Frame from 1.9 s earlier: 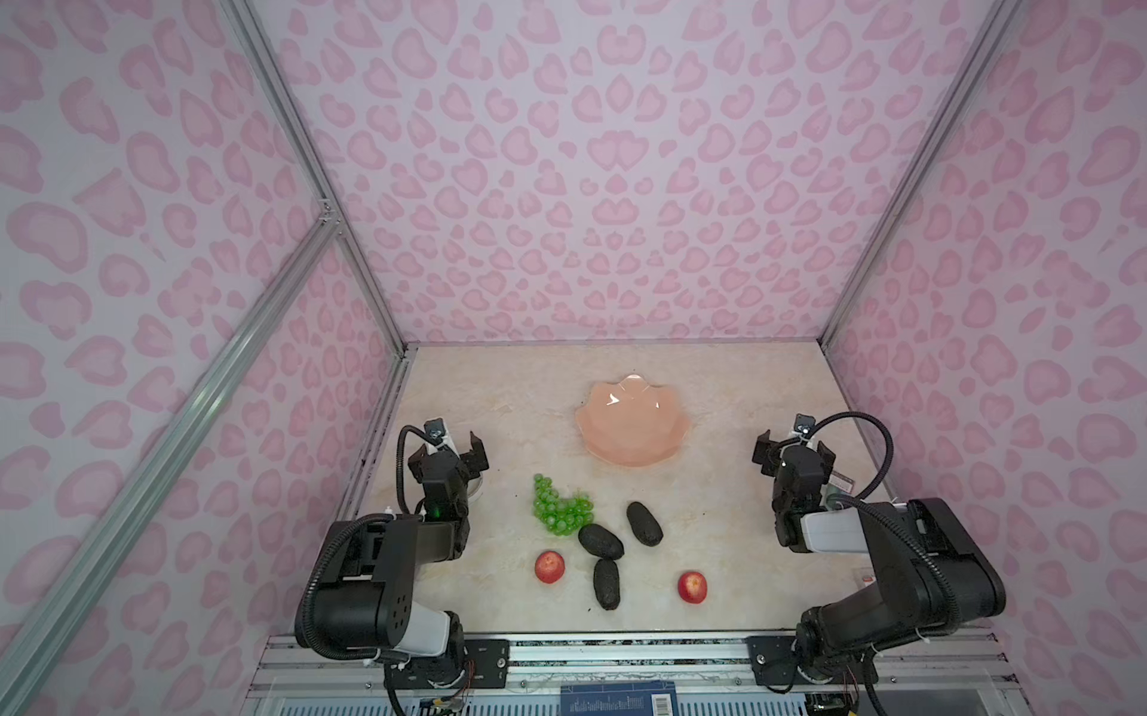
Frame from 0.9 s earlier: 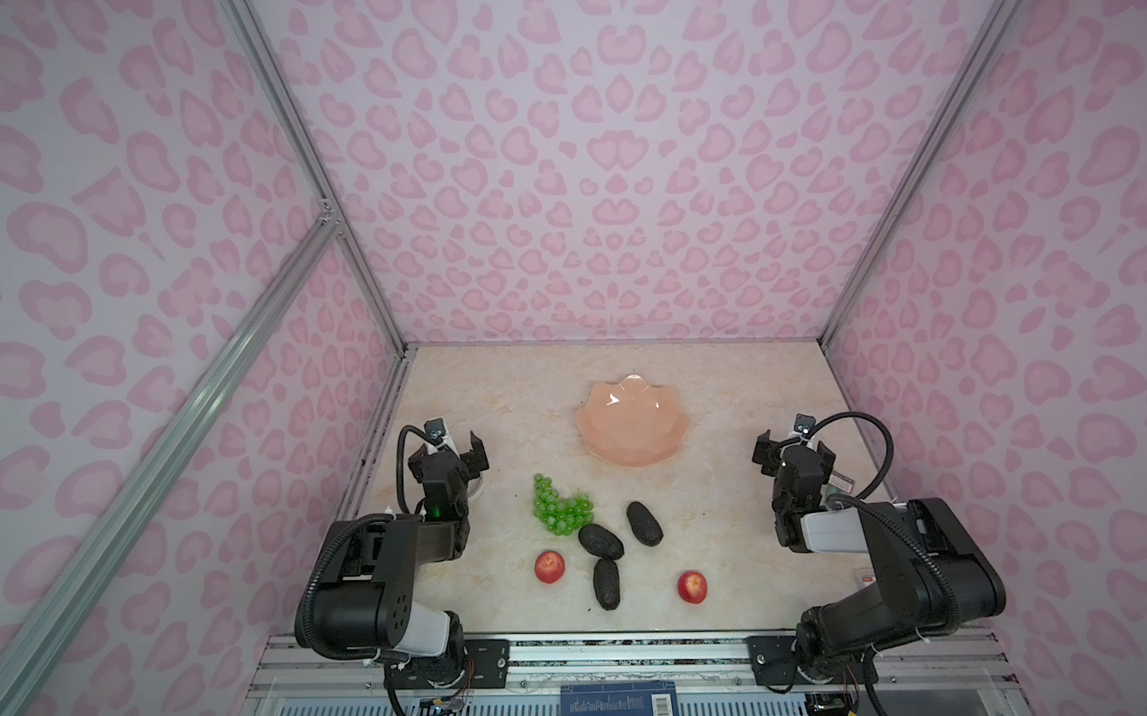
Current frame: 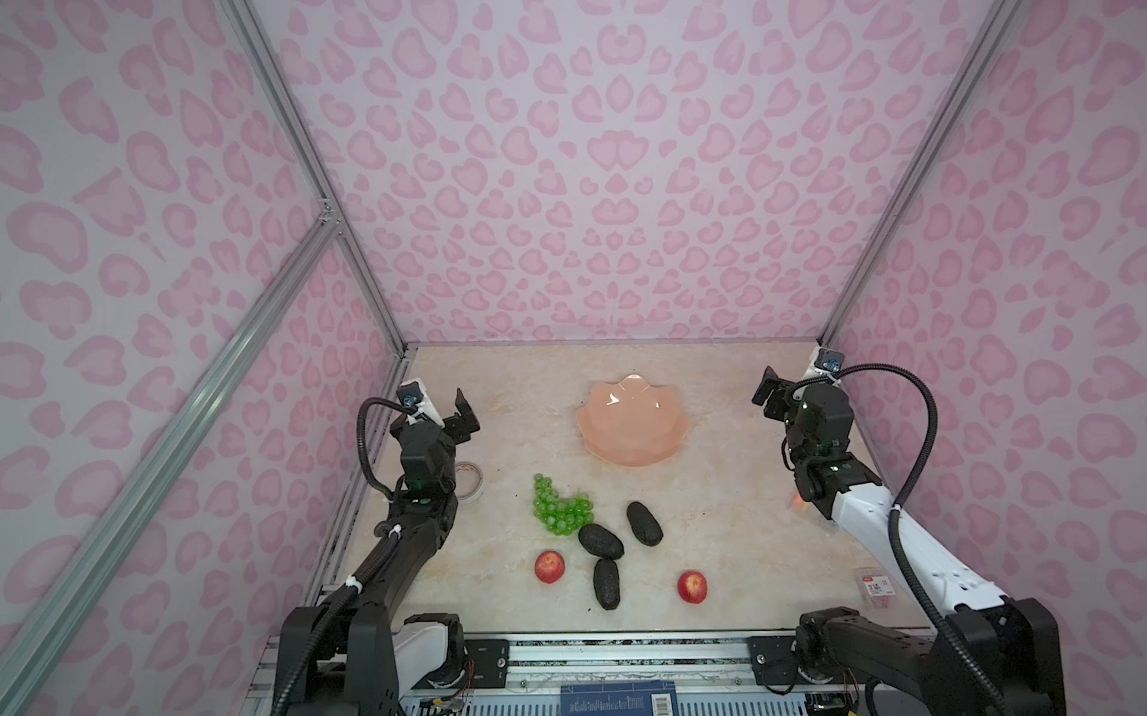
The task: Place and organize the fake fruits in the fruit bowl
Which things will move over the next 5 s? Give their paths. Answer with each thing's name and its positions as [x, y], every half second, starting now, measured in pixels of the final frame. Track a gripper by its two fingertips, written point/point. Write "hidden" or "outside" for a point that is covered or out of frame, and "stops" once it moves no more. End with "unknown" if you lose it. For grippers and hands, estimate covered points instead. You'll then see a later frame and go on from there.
dark avocado: [643, 523] [643, 523] hidden [642, 521] hidden [622, 426] [622, 426] [622, 426] [622, 426] hidden hidden
red apple: [548, 566] [548, 566] [548, 566] [548, 566] [548, 566] [548, 566] [548, 566] [547, 564] [557, 535] hidden hidden
robot's left gripper: [415, 406]/[461, 392] [457, 420]/[497, 407] [458, 465]/[498, 450] [469, 486]/[506, 471] [495, 515]/[529, 504] [513, 539]/[549, 533] [520, 565]/[557, 562] [526, 564]/[558, 563] [539, 544]/[558, 544] [605, 441]/[625, 445] [639, 415]/[656, 420]
robot's right gripper: [766, 371]/[815, 384] [642, 488]/[680, 475] [618, 518]/[648, 506] [634, 509]/[649, 505] [614, 415]/[631, 411] [610, 420]/[625, 416] [607, 410]/[638, 404] [632, 405]/[668, 402] [648, 414]/[685, 412] [682, 462]/[721, 463] [703, 490]/[741, 493]

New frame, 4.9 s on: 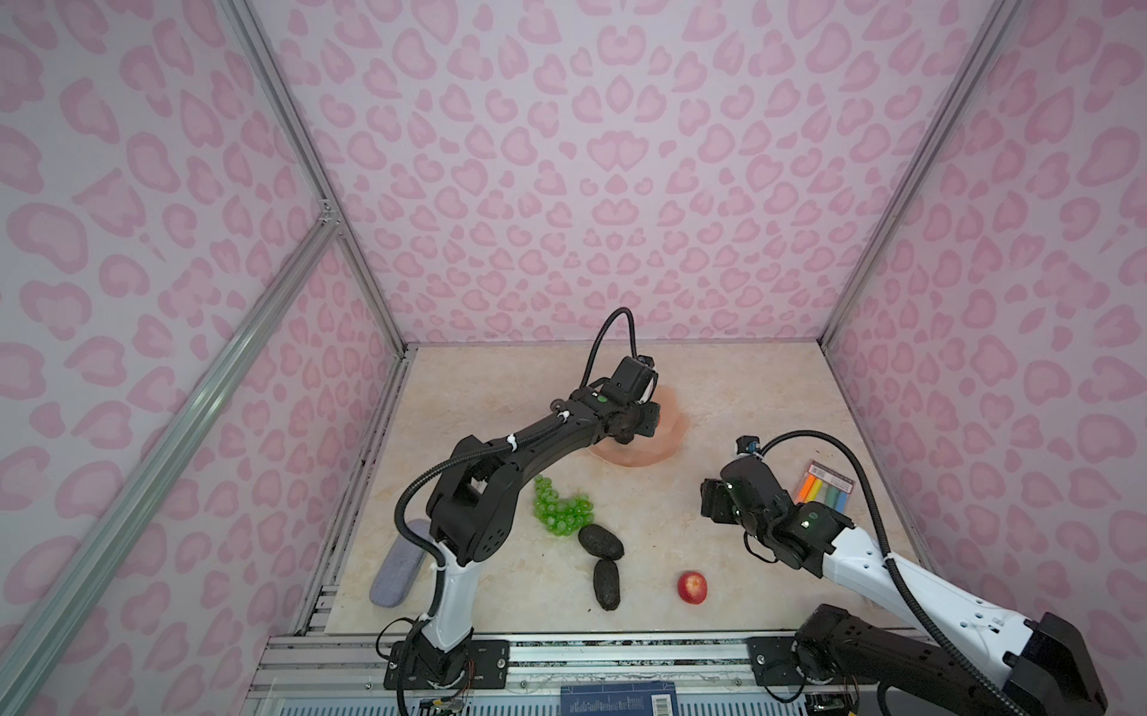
red apple: [692, 585] [692, 585] [692, 585] hidden hidden hidden hidden [638, 413] [638, 413] [638, 413] hidden
robot's left gripper: [639, 413]/[656, 417] [635, 425]/[657, 431] [629, 426]/[657, 434] [596, 345]/[634, 355] [538, 428]/[577, 434] [515, 475]/[553, 479] [527, 488]/[563, 497] stops
robot's right gripper: [702, 487]/[740, 490] [702, 494]/[740, 498] [680, 528]/[718, 526] [668, 576]/[704, 571] [670, 558]/[688, 557] [661, 428]/[678, 429] [632, 395]/[648, 394] [630, 398]/[658, 396] [585, 528]/[616, 513] [586, 532]/[602, 524] [602, 466]/[617, 461]

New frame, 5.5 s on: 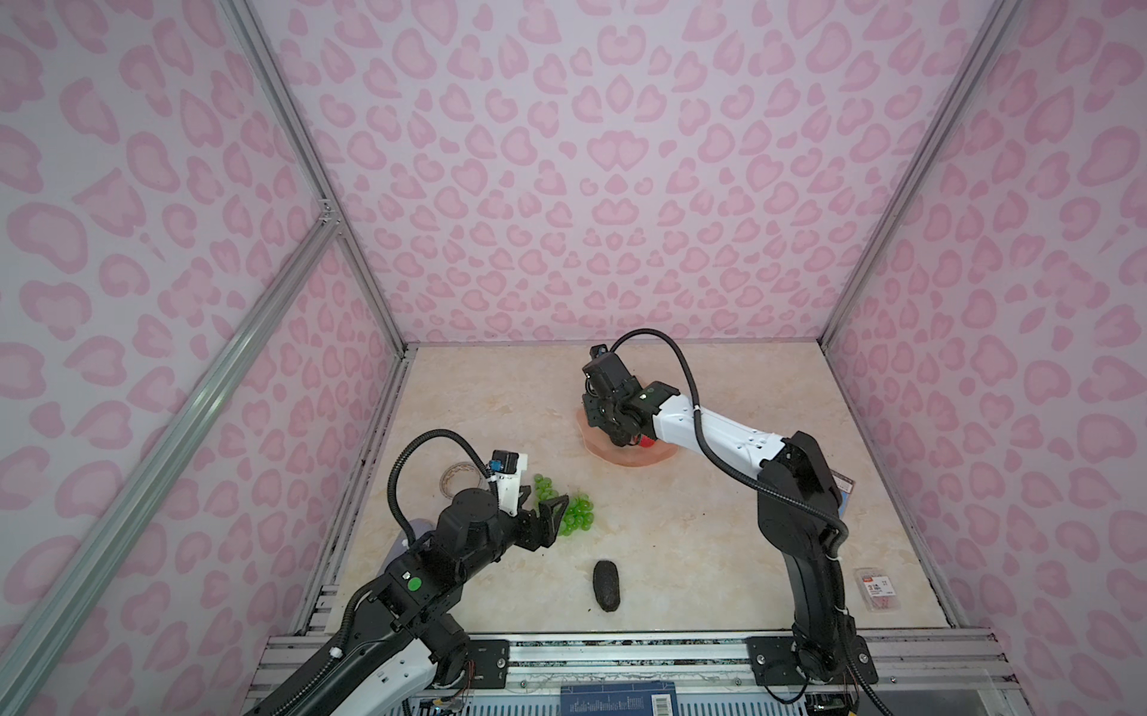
dark avocado: [606, 584] [606, 584] [606, 584] [606, 584] [606, 584] hidden hidden [636, 442] stops
robot's right gripper: [592, 402]/[606, 398] [584, 409]/[608, 404] [601, 505]/[629, 496] [589, 578]/[618, 566] [603, 550]/[619, 540] [638, 462]/[651, 450] [628, 440]/[638, 427] [621, 437]/[643, 415] [589, 511]/[612, 484] [558, 512]/[578, 482] [556, 517]/[575, 488]

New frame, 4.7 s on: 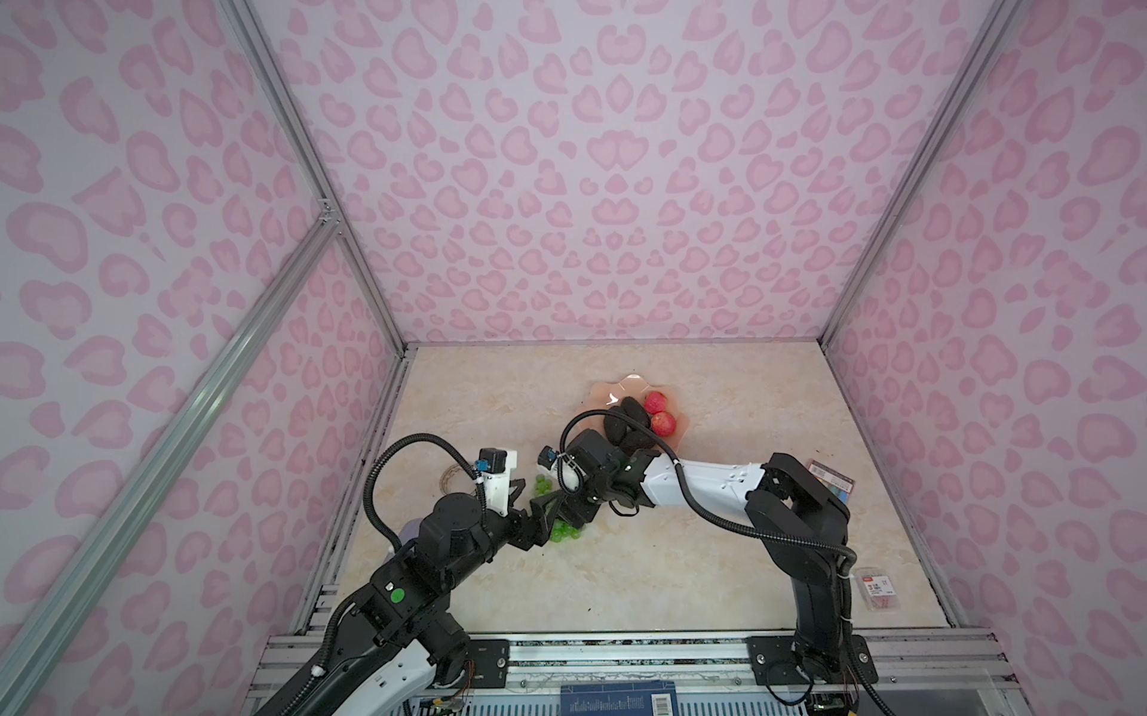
green grape bunch: [559, 512] [557, 512] [558, 512] [563, 511] [589, 447] [629, 410] stops
robot's left gripper: [526, 482]/[562, 493] [525, 482]/[562, 493] [524, 481]/[561, 493] [524, 481]/[561, 492] [524, 481]/[560, 492] [524, 481]/[561, 492] [524, 481]/[561, 492] [523, 474]/[561, 485] [475, 433]/[525, 430] [432, 456]/[479, 445] [425, 446]/[469, 435]
robot's right gripper: [555, 515]/[573, 486] [552, 528]/[570, 499] [540, 531]/[558, 508] [551, 520]/[560, 511] [576, 445]/[586, 440] [617, 413]/[627, 410] [614, 424]/[643, 413] [634, 404]/[674, 392] [744, 432]/[794, 438] [760, 446]/[809, 453] [760, 445]/[808, 452]

